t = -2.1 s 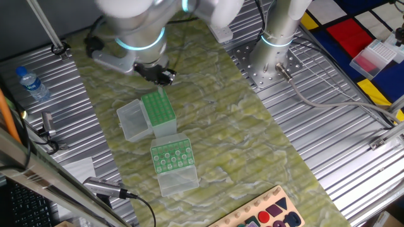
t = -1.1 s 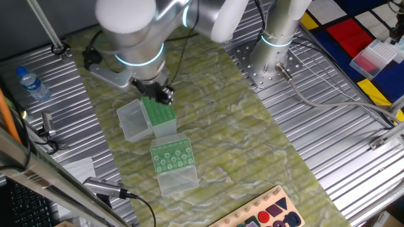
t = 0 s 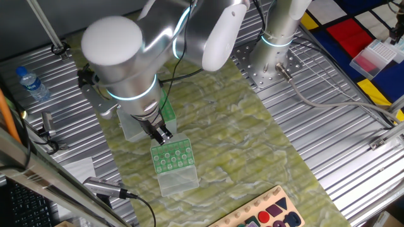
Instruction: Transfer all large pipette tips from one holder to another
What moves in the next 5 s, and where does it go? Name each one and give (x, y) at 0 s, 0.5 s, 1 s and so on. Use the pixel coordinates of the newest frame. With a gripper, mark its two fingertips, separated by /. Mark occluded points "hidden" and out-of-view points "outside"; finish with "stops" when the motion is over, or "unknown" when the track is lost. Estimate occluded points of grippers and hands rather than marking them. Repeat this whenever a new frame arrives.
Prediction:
gripper: (160, 138)/(160, 138) (163, 144)/(163, 144) (163, 146)/(163, 146) (163, 148)/(163, 148) (164, 148)/(164, 148) (164, 148)/(164, 148) (165, 147)/(165, 147) (166, 143)/(166, 143) (165, 134)/(165, 134) (165, 126)/(165, 126) (163, 132)/(163, 132)

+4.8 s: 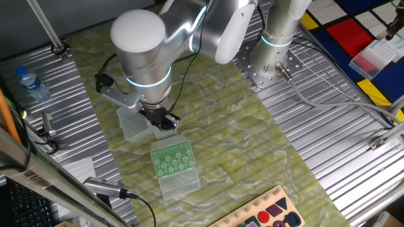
gripper: (164, 129)/(164, 129) (163, 137)/(163, 137) (167, 144)/(167, 144) (168, 144)/(168, 144) (167, 144)/(167, 144) (167, 145)/(167, 145) (173, 158)/(173, 158) (181, 173)/(181, 173) (184, 175)/(184, 175) stops

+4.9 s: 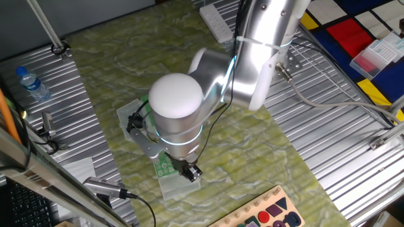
clear lidded box with green rack of tips: (175, 167) (175, 166) (174, 164) (172, 161) (171, 157) (170, 153) stops
large translucent pipette tip: (158, 160) (158, 158) (156, 153) (155, 148) (153, 143) (153, 140) (152, 140) (152, 140) hidden hidden hidden
gripper: (185, 174)/(185, 174) (185, 169)/(185, 169) (183, 164)/(183, 164) (181, 156)/(181, 156) (181, 147)/(181, 147) (182, 142)/(182, 142) (180, 138)/(180, 138) (160, 142)/(160, 141) (157, 146)/(151, 144) stops

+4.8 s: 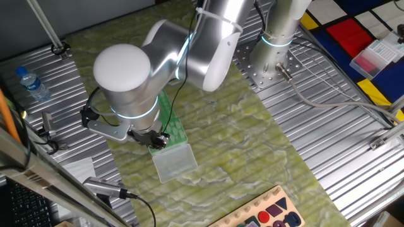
gripper: (159, 148)/(147, 144) (156, 147)/(150, 145) (155, 147)/(151, 146) (154, 143)/(151, 143) (151, 141)/(149, 140) (154, 135)/(151, 134) (154, 133)/(151, 132) stops

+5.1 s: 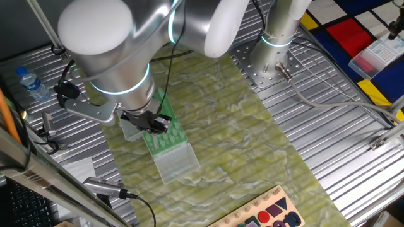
large translucent pipette tip: (153, 138) (155, 137) (157, 134) (161, 130) (165, 121) (167, 117) (168, 116) (167, 117) (167, 117) (167, 115) (166, 104)
gripper: (155, 131)/(152, 130) (156, 130)/(153, 129) (159, 127)/(156, 126) (163, 119)/(160, 119) (167, 112)/(164, 112) (169, 108)/(166, 109) (169, 109)/(166, 110) (169, 109)/(166, 109) (168, 110)/(165, 110) (168, 106)/(165, 106) (169, 91)/(166, 91)

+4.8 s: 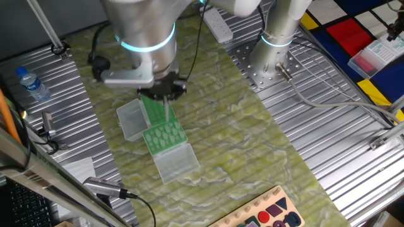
large translucent pipette tip: (167, 108) (165, 96) (163, 94) (165, 93) (165, 92) (165, 93) (165, 94) (164, 93) (161, 86) stops
gripper: (168, 100)/(165, 100) (167, 88)/(164, 88) (165, 86)/(162, 86) (167, 84)/(164, 84) (166, 84)/(163, 85) (166, 85)/(163, 85) (166, 85)/(164, 85) (167, 85)/(164, 85) (160, 74)/(157, 74) stops

